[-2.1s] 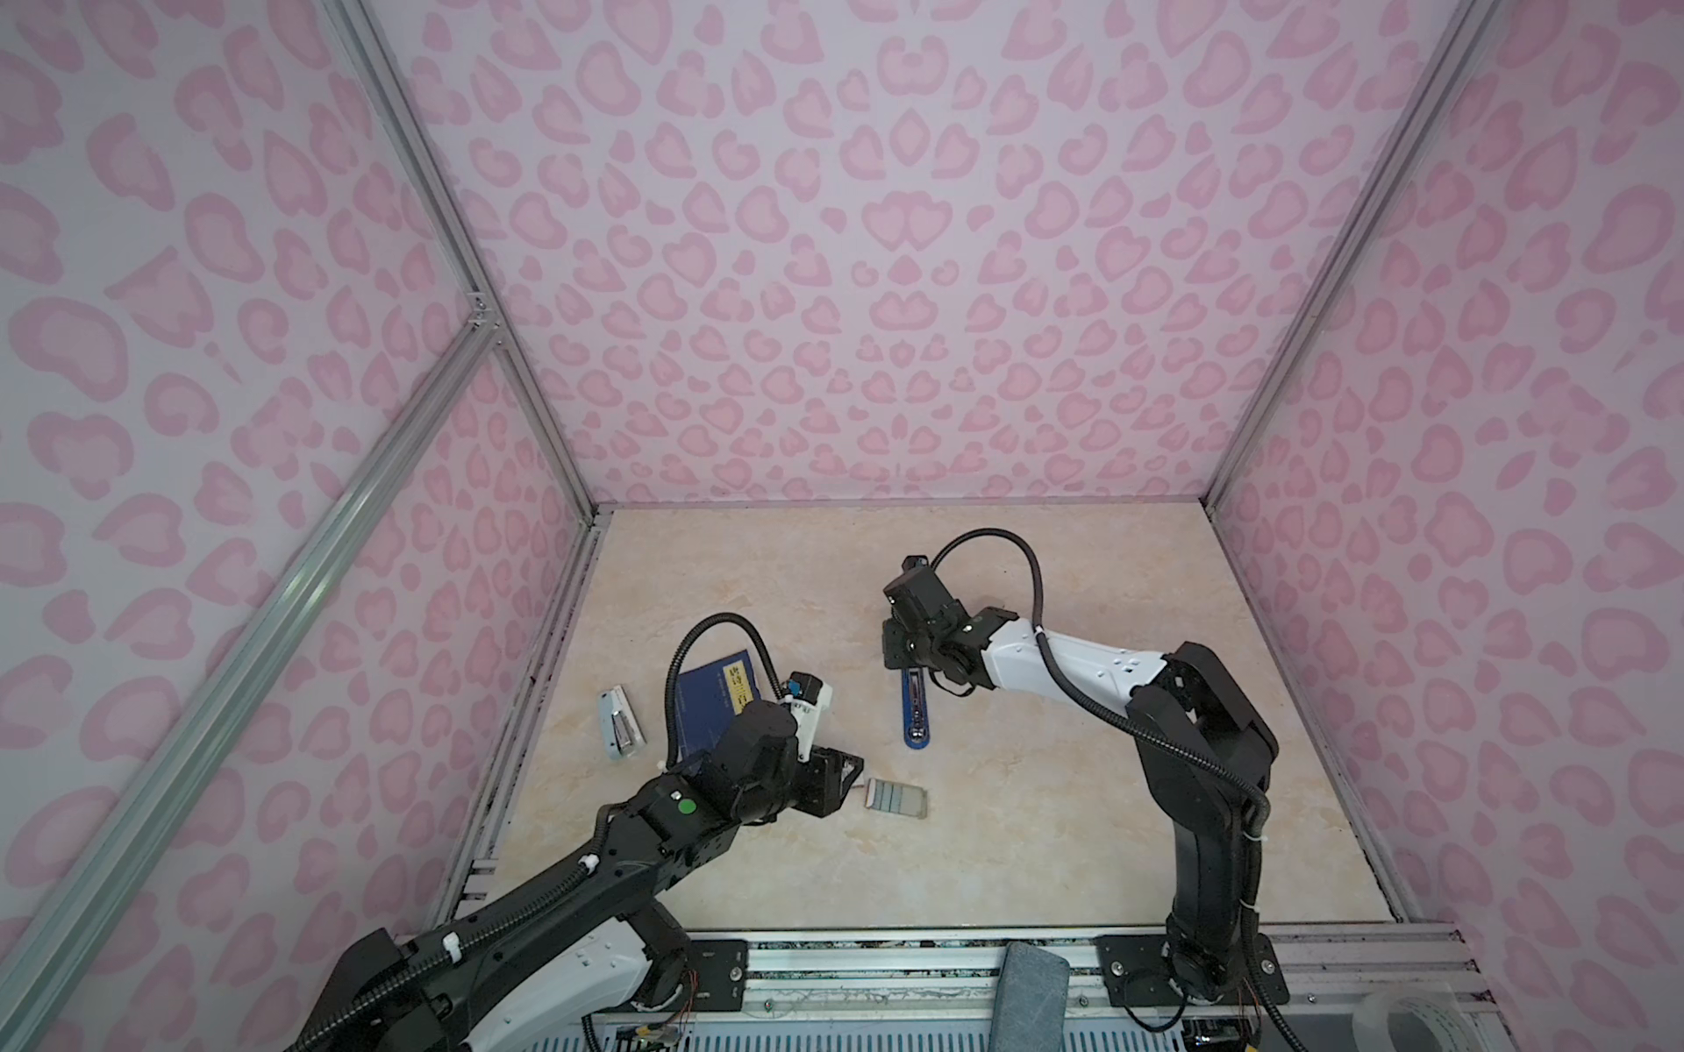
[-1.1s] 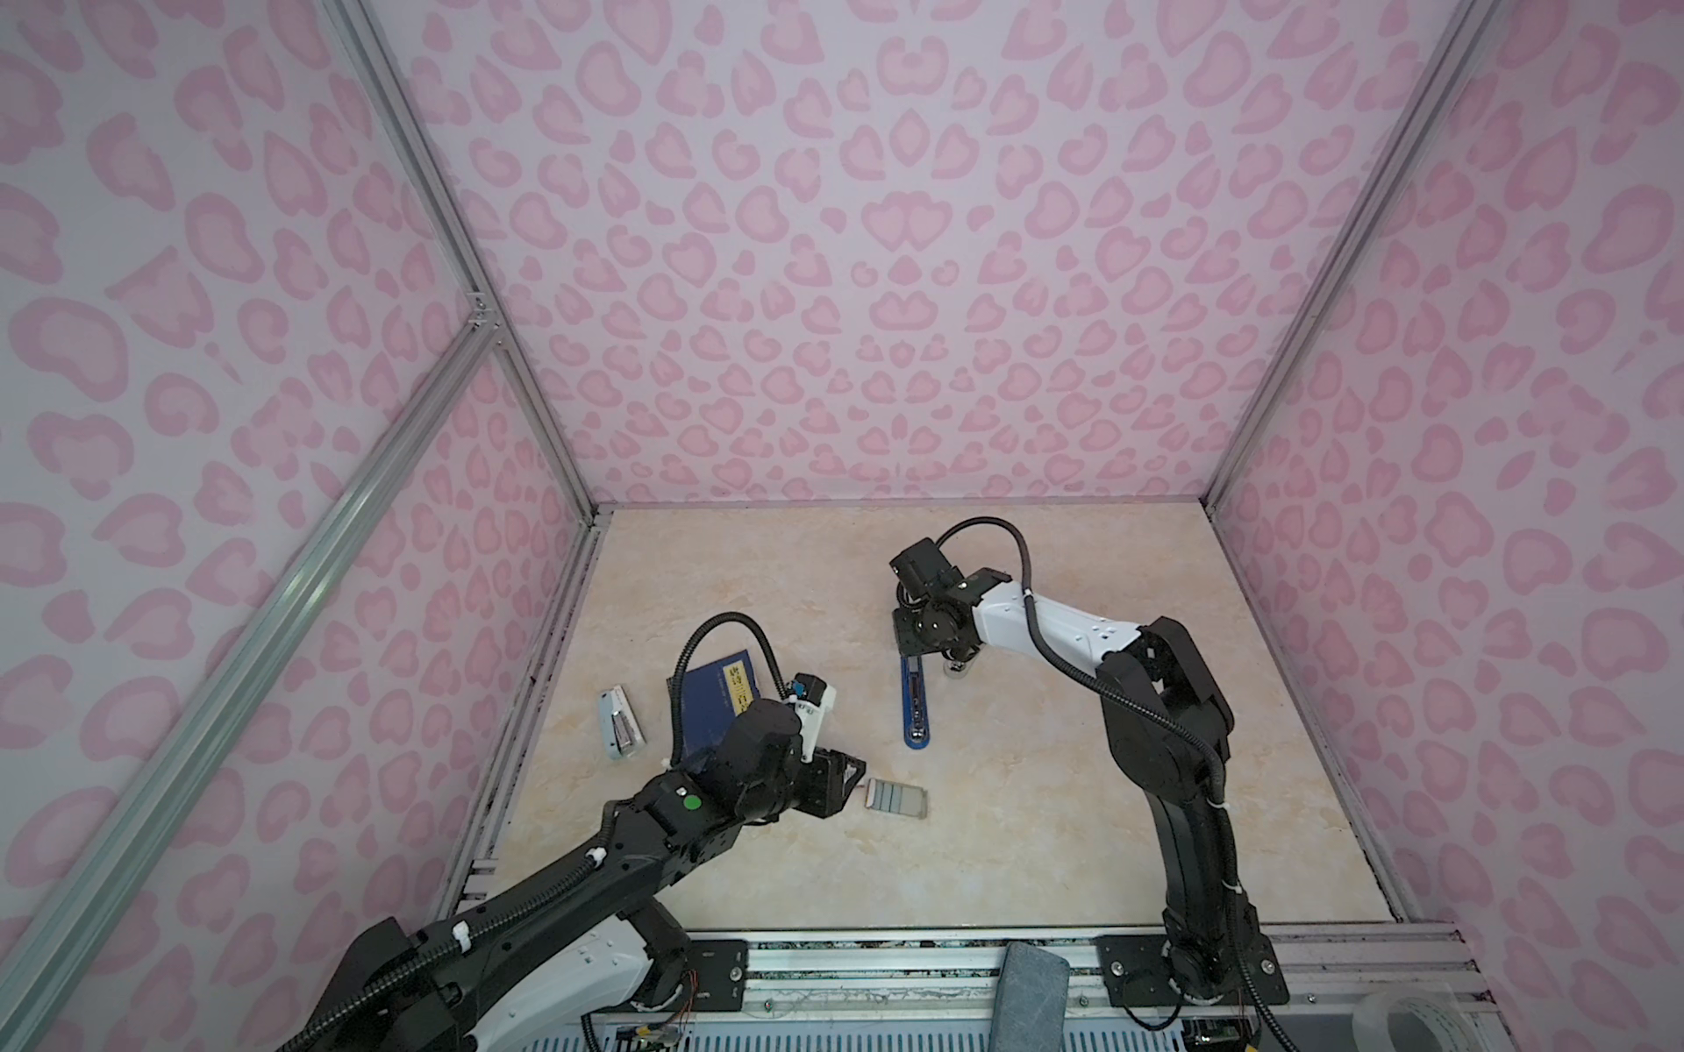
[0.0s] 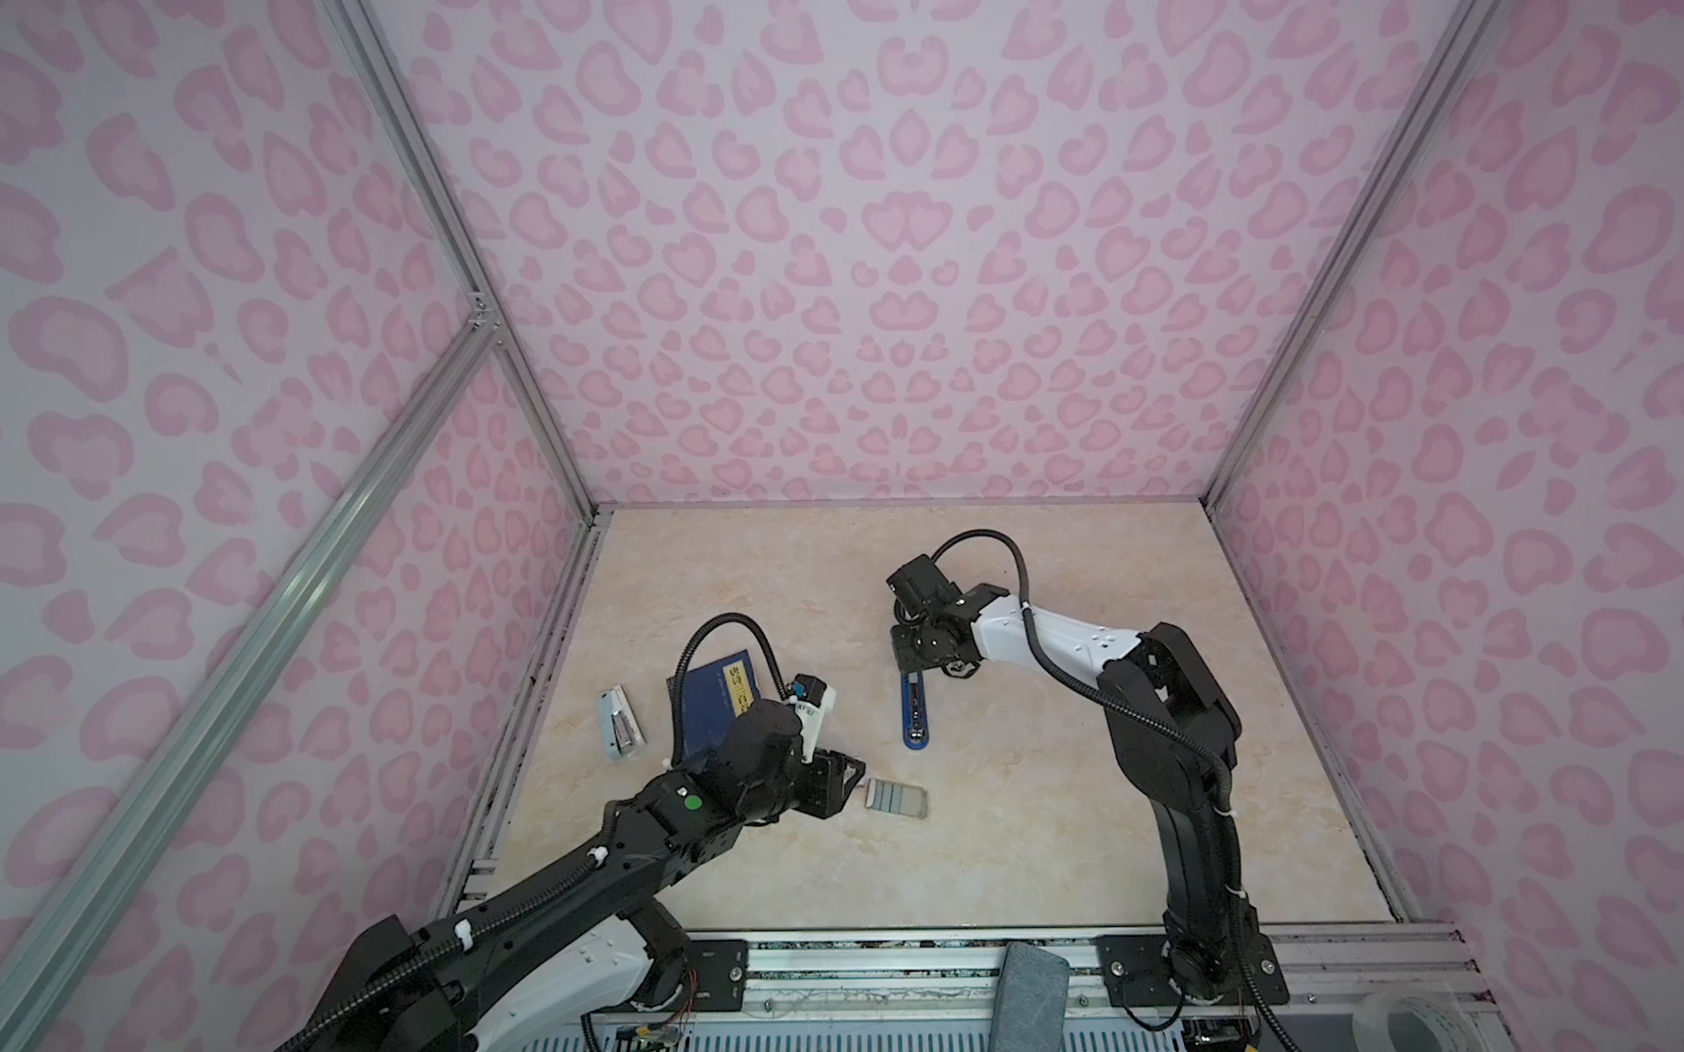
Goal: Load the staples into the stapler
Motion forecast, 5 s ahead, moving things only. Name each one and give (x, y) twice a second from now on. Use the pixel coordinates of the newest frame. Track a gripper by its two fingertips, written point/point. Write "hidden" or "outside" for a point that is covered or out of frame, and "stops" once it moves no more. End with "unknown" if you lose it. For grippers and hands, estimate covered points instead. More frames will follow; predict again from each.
blue stapler: (913, 673) (910, 679) (910, 680) (910, 685) (910, 689) (910, 693) (910, 694) (910, 694) (910, 694) (893, 693) (876, 689)
robot's left gripper: (836, 762)/(863, 769) (836, 763)/(863, 770) (836, 763)/(863, 770) (837, 764)/(864, 771) (837, 764)/(864, 771) (837, 765)/(865, 771) (840, 755)/(868, 760) (840, 755)/(868, 761) (839, 752)/(867, 757) (829, 743)/(857, 746) (802, 741)/(835, 741)
robot's right gripper: (911, 654)/(914, 653) (910, 656)/(914, 655) (909, 661)/(912, 660) (915, 676)/(919, 675) (912, 672)/(916, 671) (915, 698)/(924, 695) (918, 713)/(928, 710) (926, 744)/(936, 741) (947, 735)/(962, 732) (902, 729)/(915, 727) (854, 700)/(868, 697)

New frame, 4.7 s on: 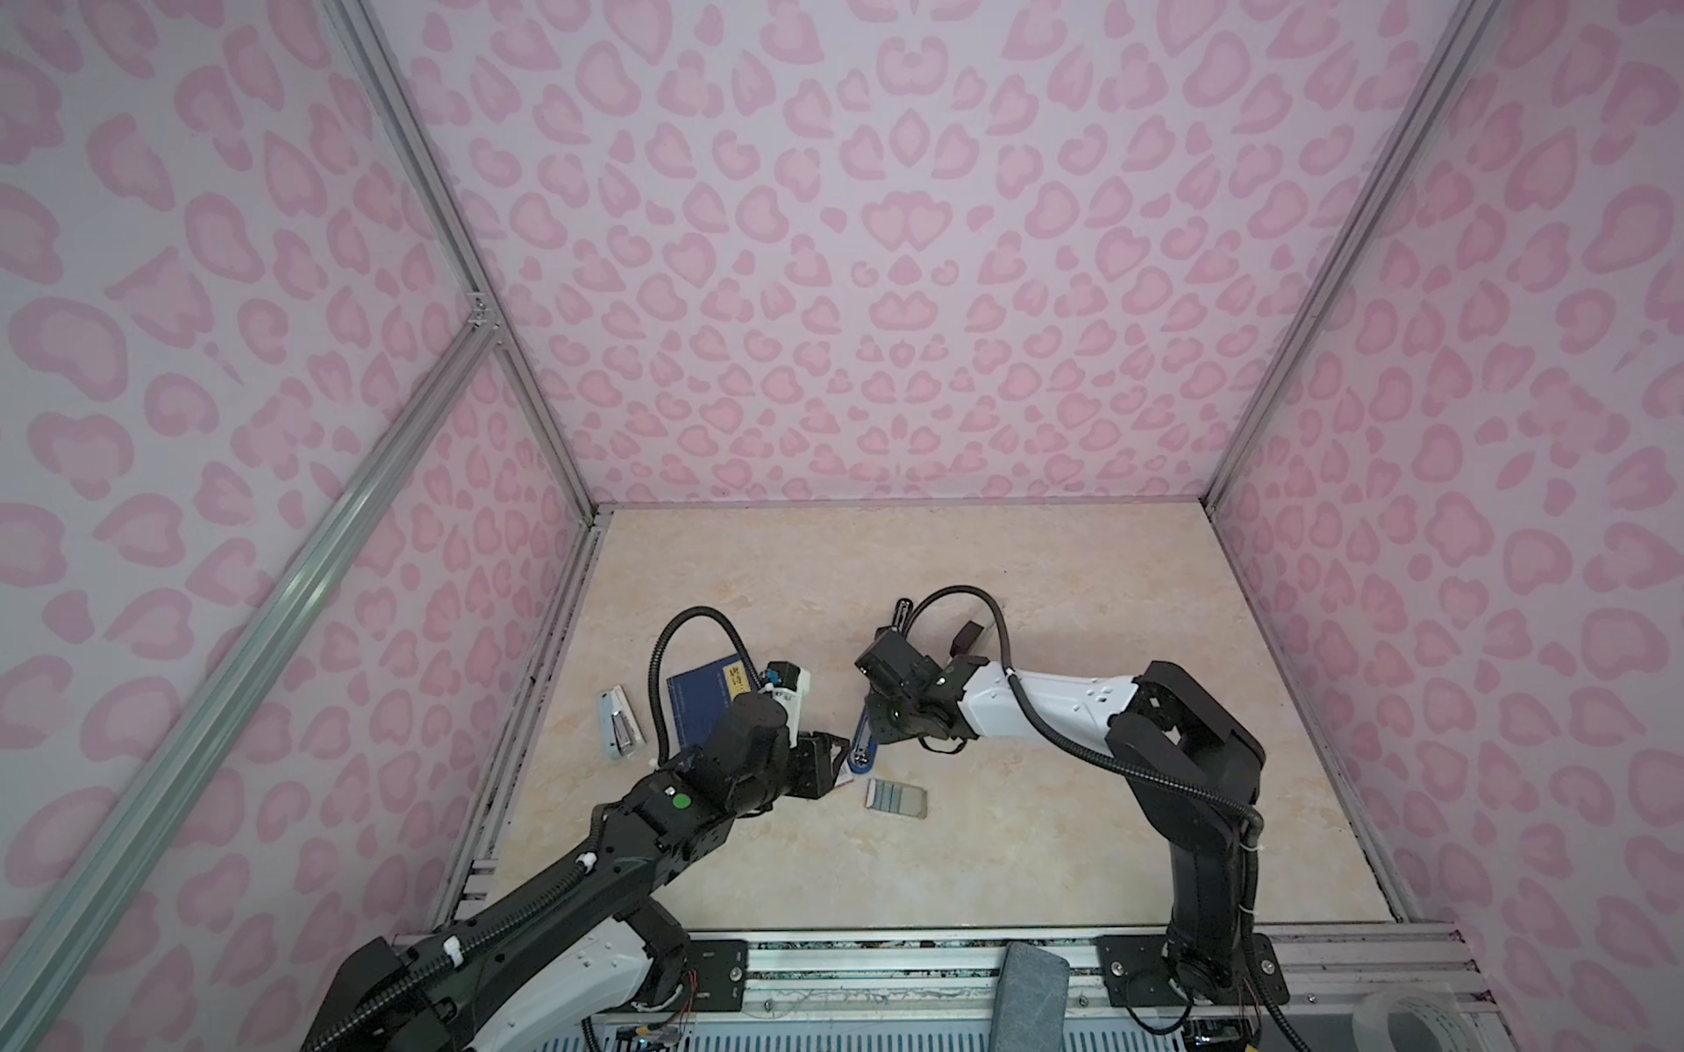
robot's left gripper: (818, 743)/(847, 745) (796, 731)/(835, 729) (836, 673)/(874, 675) (873, 639)/(909, 645) (880, 630)/(910, 638) (888, 638)/(898, 642) (890, 647)/(903, 652) (907, 651)/(919, 656) (910, 651)/(927, 659) (847, 678)/(871, 686) (816, 752)/(840, 761)
robot's right gripper: (878, 717)/(891, 714) (862, 691)/(883, 686) (921, 677)/(943, 677) (971, 645)/(992, 650) (959, 657)/(982, 661) (932, 646)/(956, 652) (919, 617)/(941, 629) (913, 611)/(928, 622) (929, 616)/(934, 623) stops

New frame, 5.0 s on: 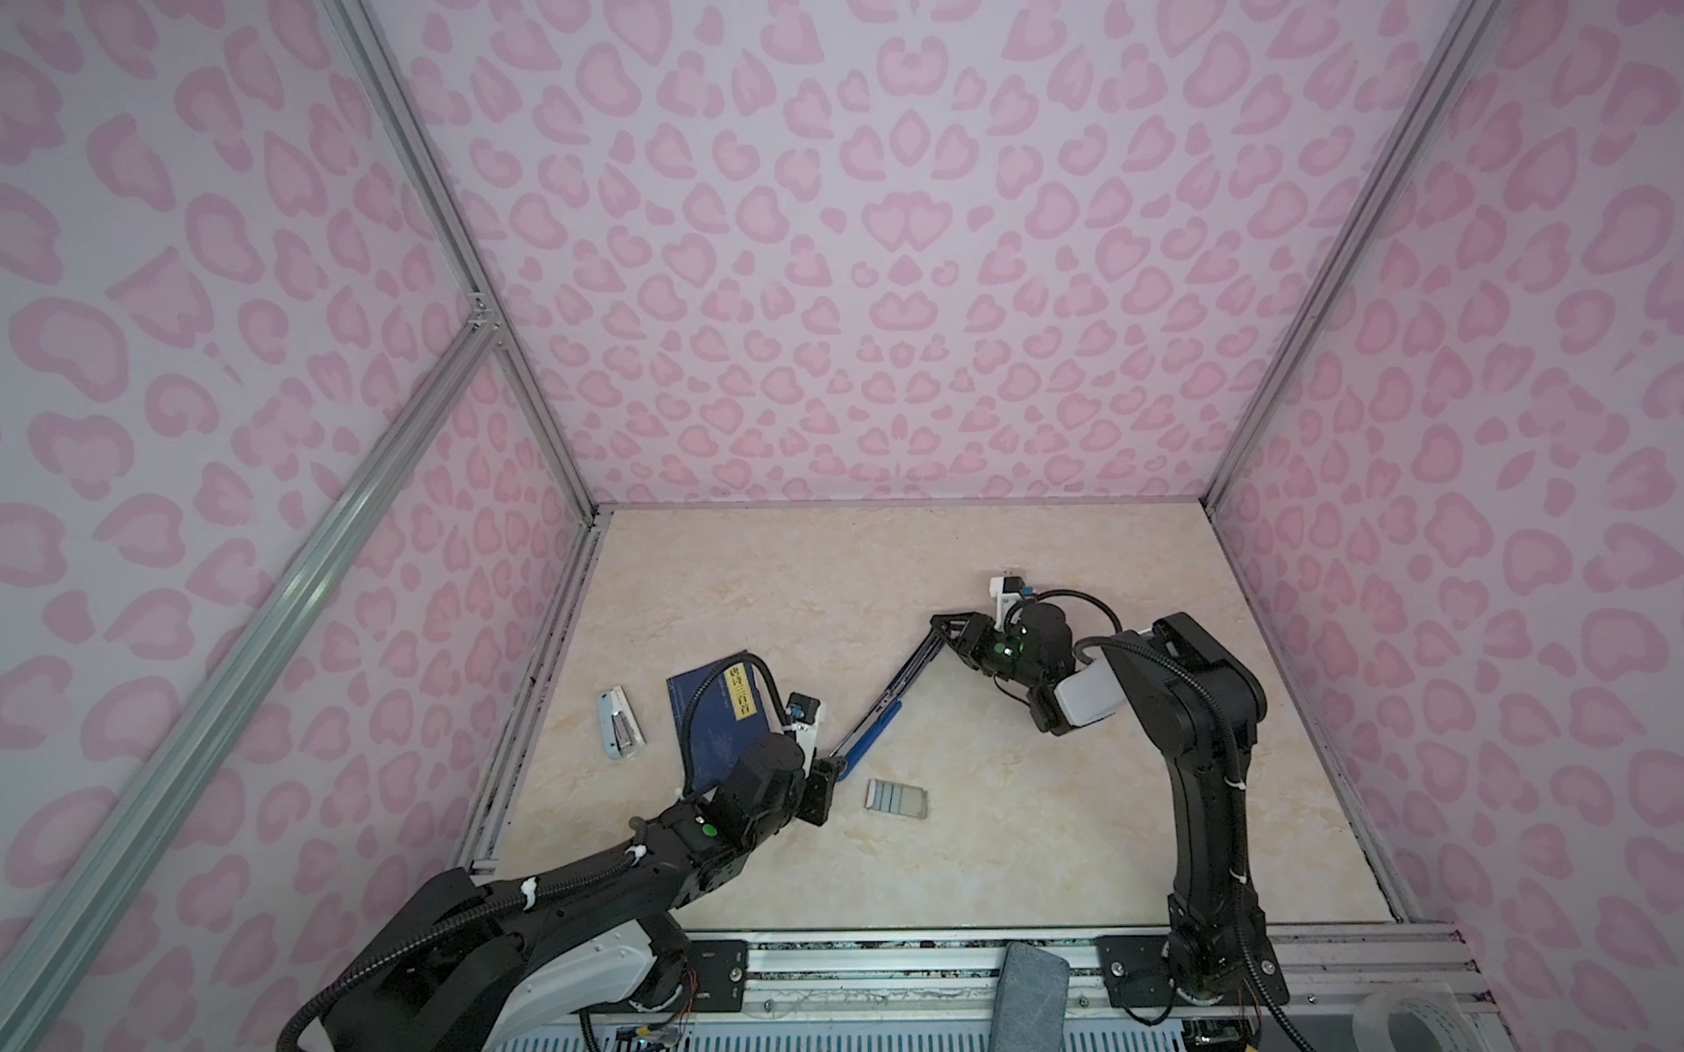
robot's left gripper: (816, 752)/(841, 761) (831, 754)/(851, 762) (837, 762)/(850, 767) (845, 762)/(854, 766) (849, 751)/(857, 755) (852, 739)/(861, 744) (851, 736)/(860, 741) (851, 733)/(860, 738) (851, 731)/(860, 736) (853, 726)/(862, 730) (856, 715)/(865, 720)
robot's right gripper: (932, 620)/(938, 627) (928, 618)/(935, 624) (929, 618)/(935, 624) (927, 611)/(933, 617) (915, 605)/(925, 606) (897, 615)/(911, 611) (883, 630)/(898, 623) (877, 641)/(893, 632) (872, 650)/(887, 640) (870, 658)/(885, 647) (868, 664)/(883, 653)

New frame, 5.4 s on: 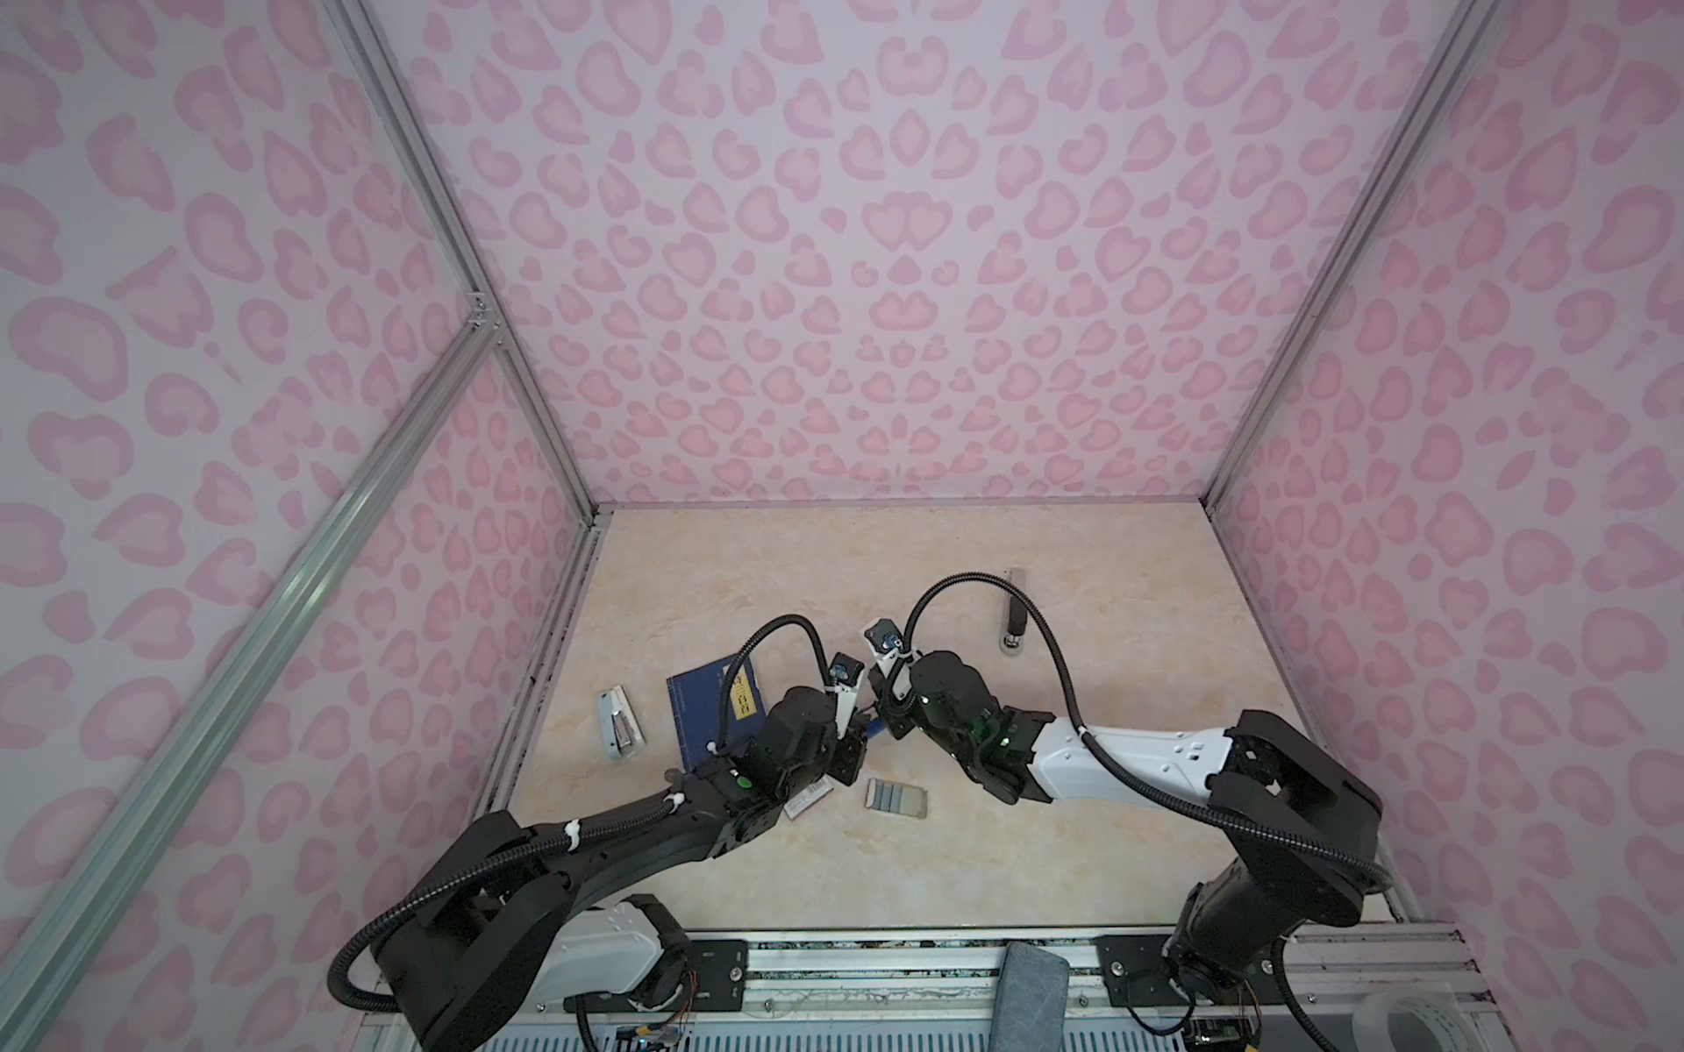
blue stapler: (868, 718) (868, 718) (869, 717) (877, 706) (888, 695) (889, 690) (888, 689) (887, 689) (887, 679) (887, 663) (887, 663)
robot's left gripper: (858, 712)/(867, 717) (859, 713)/(868, 718) (858, 712)/(867, 717) (861, 713)/(869, 717) (866, 714)/(875, 718) (852, 699)/(883, 712) (862, 687)/(894, 699) (872, 698)/(888, 704) (869, 682)/(886, 687) (872, 653)/(899, 661) (841, 650)/(884, 658)
robot's right gripper: (865, 673)/(881, 659) (860, 684)/(878, 668) (857, 698)/(879, 679) (897, 705)/(923, 687) (942, 716)/(969, 701) (948, 716)/(975, 704) (951, 717)/(979, 704) (957, 716)/(985, 704) (963, 714)/(992, 702) (1004, 697)/(1037, 690) (991, 704)/(1036, 695)

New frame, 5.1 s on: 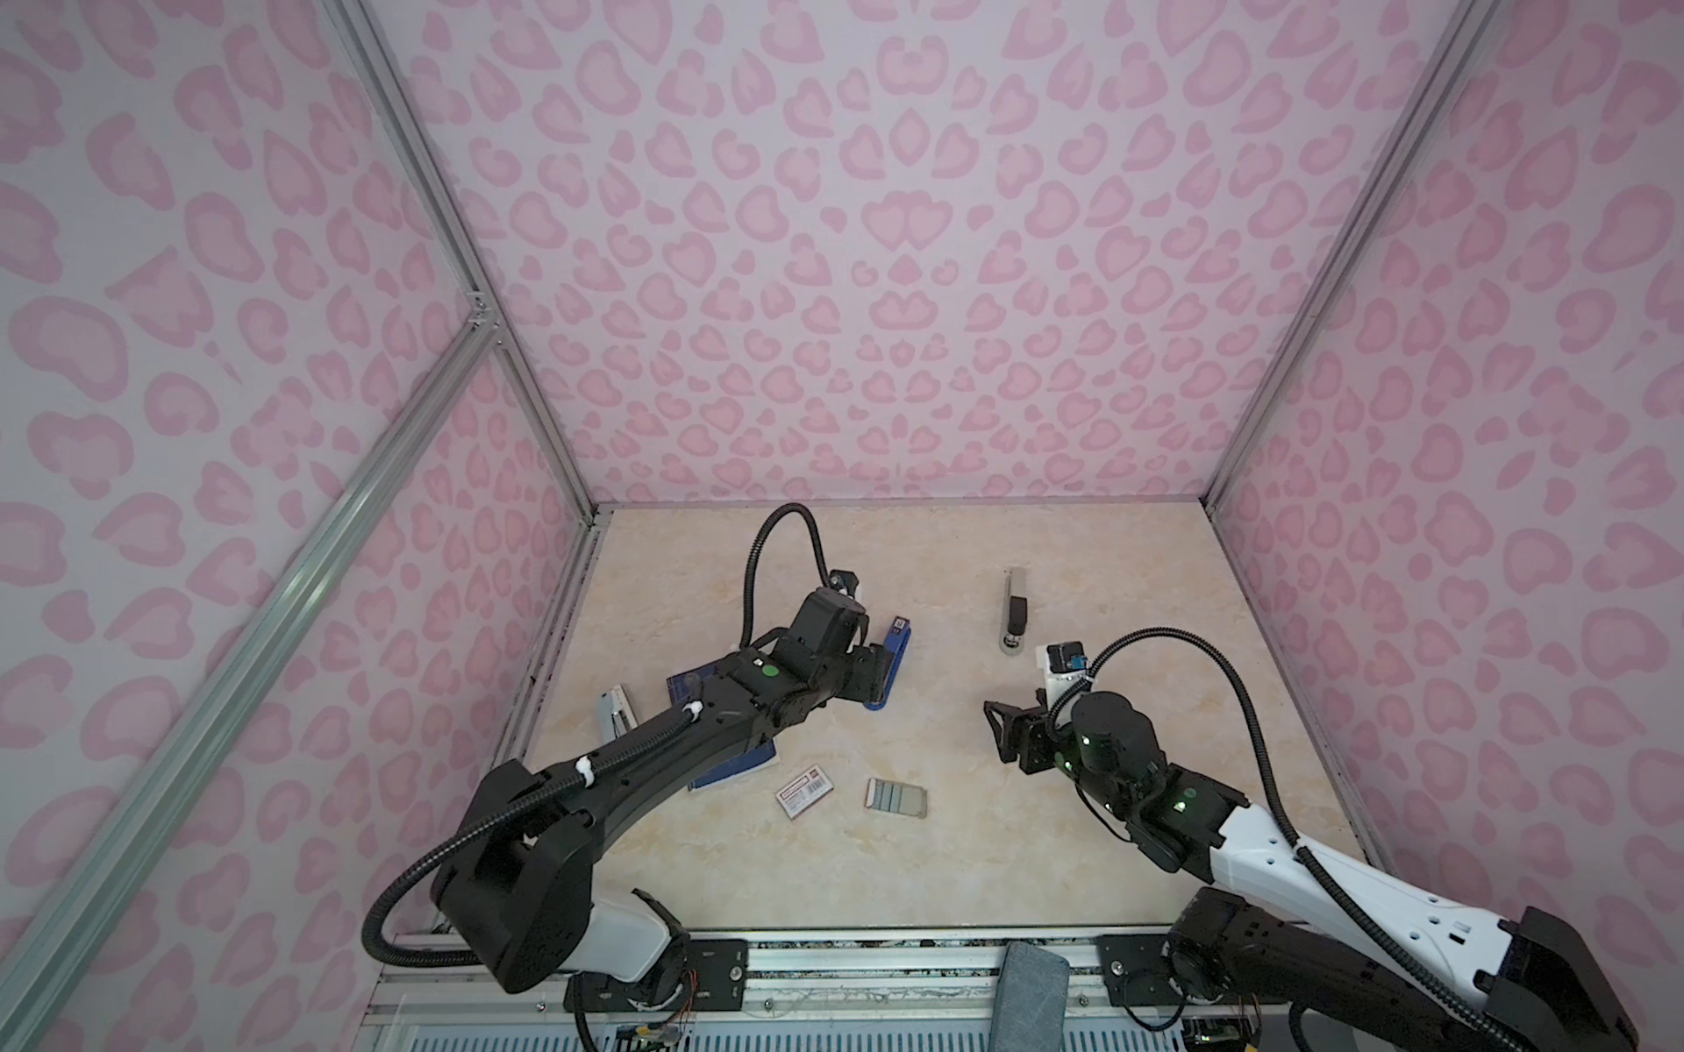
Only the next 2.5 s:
robot's left gripper: (829, 652)/(881, 661) (750, 660)/(818, 661) (624, 661)/(697, 644) (626, 667)/(684, 652) (636, 650)/(702, 638) (630, 650)/(695, 636)
robot's right gripper: (987, 706)/(1036, 695) (1002, 669)/(1066, 662) (1084, 635)/(1159, 643) (1119, 660)/(1188, 667) (1120, 636)/(1188, 644) (1123, 638)/(1191, 651)

